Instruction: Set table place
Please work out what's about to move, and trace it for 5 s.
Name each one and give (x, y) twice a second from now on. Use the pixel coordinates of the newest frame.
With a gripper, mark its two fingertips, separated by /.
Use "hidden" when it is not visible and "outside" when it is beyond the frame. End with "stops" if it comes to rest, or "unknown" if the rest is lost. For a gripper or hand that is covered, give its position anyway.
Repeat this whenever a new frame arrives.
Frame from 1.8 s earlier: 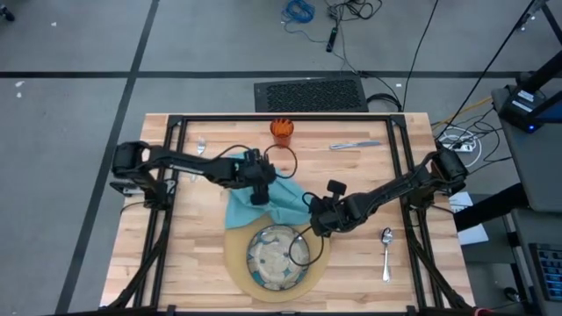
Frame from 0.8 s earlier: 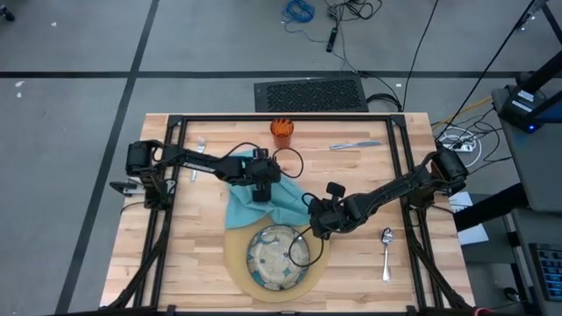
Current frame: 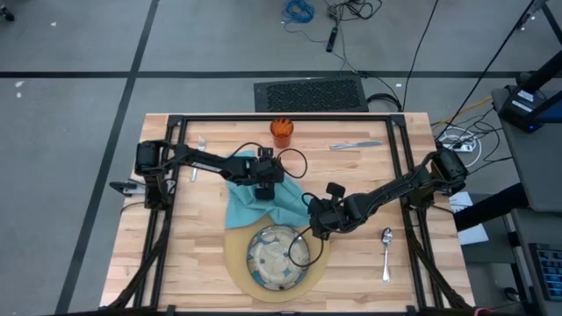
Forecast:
teal cloth napkin: (262, 192) (262, 192) (266, 192) (289, 175) (303, 153) (298, 154) (301, 158) (306, 166) stops
robot's left gripper: (275, 167)/(275, 176) (276, 170)/(276, 175) (281, 171)/(281, 171) (284, 143)/(284, 143) (265, 104)/(265, 104) (261, 133)/(261, 133) (260, 142)/(260, 143) (268, 156)/(269, 162) (275, 174)/(274, 179) (281, 172)/(281, 177) (283, 173)/(283, 178)
robot's right gripper: (317, 208)/(317, 208) (316, 209)/(316, 209) (322, 199)/(322, 199) (342, 167)/(342, 167) (349, 112)/(349, 112) (333, 130)/(333, 130) (341, 124)/(341, 124) (342, 129)/(342, 129) (348, 132)/(348, 132) stops

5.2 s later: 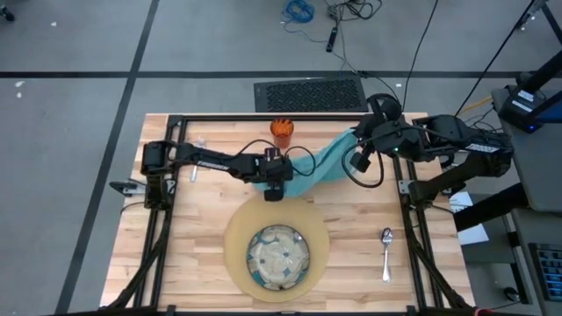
teal cloth napkin: (307, 168) (308, 168) (309, 168) (305, 163) (296, 175) (286, 185) (275, 185) (270, 172) (275, 174) (274, 180) (274, 186)
robot's left gripper: (283, 171)/(283, 176) (284, 171)/(284, 176) (284, 166)/(284, 166) (259, 142)/(259, 142) (229, 149)/(229, 149) (202, 148)/(202, 148) (208, 142)/(208, 142) (210, 130)/(210, 130) (219, 136)/(219, 136) (219, 142)/(219, 142) (217, 162)/(217, 162)
robot's right gripper: (350, 130)/(350, 130) (349, 131)/(349, 131) (349, 131)/(349, 131) (345, 135)/(345, 135) (344, 154)/(344, 154) (345, 151)/(345, 151) (341, 137)/(341, 137) (322, 125)/(322, 125) (328, 116)/(328, 116) (326, 138)/(326, 138) (325, 167)/(325, 167)

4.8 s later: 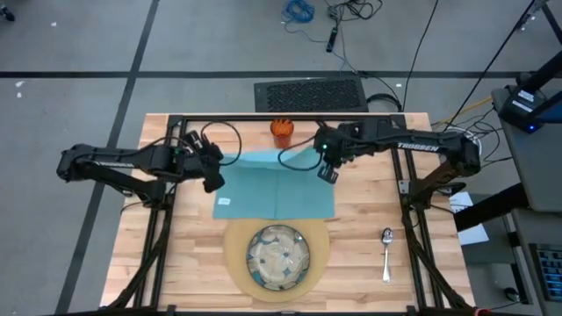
robot's left gripper: (218, 155)/(218, 155) (217, 171)/(217, 171) (220, 181)/(220, 181) (217, 181)/(217, 181) (217, 163)/(217, 163) (217, 152)/(217, 152) (219, 165)/(219, 165) (222, 174)/(222, 174) (223, 180)/(223, 180) (220, 194)/(221, 198) (214, 201)/(216, 209)
robot's right gripper: (326, 157)/(326, 157) (324, 181)/(324, 181) (324, 203)/(324, 203) (329, 181)/(329, 181) (324, 149)/(324, 149) (326, 147)/(326, 147) (328, 175)/(328, 175) (326, 187)/(326, 187) (327, 193)/(327, 193) (332, 204)/(334, 199) (340, 225)/(344, 214)

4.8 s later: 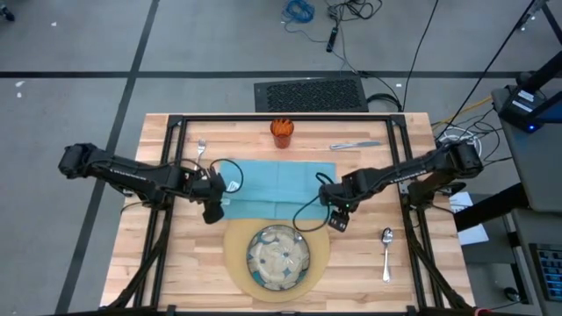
robot's left gripper: (218, 196)/(221, 203) (222, 195)/(224, 203) (228, 156)/(233, 163) (237, 162)/(240, 169) (240, 177)/(243, 184) (235, 188)/(238, 196) (228, 192)/(231, 200) (252, 188)/(255, 195) (287, 201)/(289, 209) (308, 198)/(311, 206) (324, 201)/(327, 209)
robot's right gripper: (337, 219)/(341, 209) (330, 201)/(333, 190) (327, 170)/(328, 169) (326, 175)/(326, 175) (329, 189)/(329, 189) (327, 203)/(327, 203) (334, 208)/(334, 208) (325, 181)/(325, 181) (333, 160)/(333, 160) (332, 155)/(333, 155) (331, 164)/(338, 159)

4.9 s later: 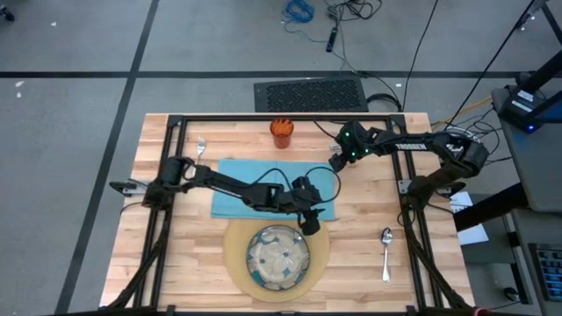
robot's left gripper: (322, 202)/(325, 210) (325, 204)/(327, 212) (301, 170)/(303, 178) (247, 176)/(248, 184) (237, 185)/(239, 192) (236, 193)/(238, 201) (235, 203)/(237, 210) (237, 203)/(239, 211) (233, 180)/(236, 189) (266, 158)/(268, 165) (241, 169)/(243, 176)
robot's right gripper: (330, 164)/(337, 159) (331, 165)/(337, 160) (335, 176)/(341, 171) (325, 196)/(327, 194) (321, 195)/(321, 195) (322, 187)/(322, 187) (313, 172)/(313, 172) (307, 160)/(307, 160) (312, 175)/(312, 175) (330, 187)/(332, 183) (326, 184)/(331, 177)

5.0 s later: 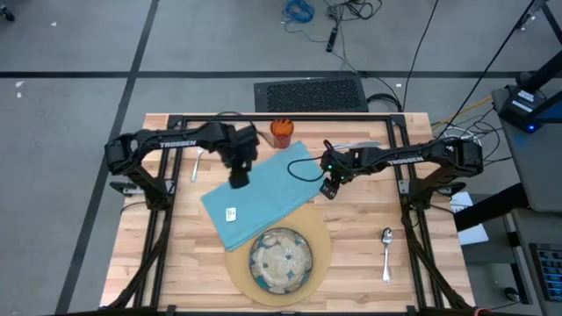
robot's left gripper: (241, 169)/(243, 176) (231, 189)/(232, 196) (228, 196)/(229, 203) (225, 210)/(227, 216) (234, 201)/(235, 209) (211, 204)/(212, 212) (204, 213)/(205, 222) stops
robot's right gripper: (326, 184)/(331, 177) (319, 182)/(320, 180) (315, 185)/(315, 185) (313, 173)/(313, 173) (311, 174)/(311, 174) (269, 209)/(269, 208) (246, 227)/(247, 218) (239, 242)/(240, 234) (239, 252)/(240, 243) (243, 253)/(244, 244) (246, 252)/(246, 243)

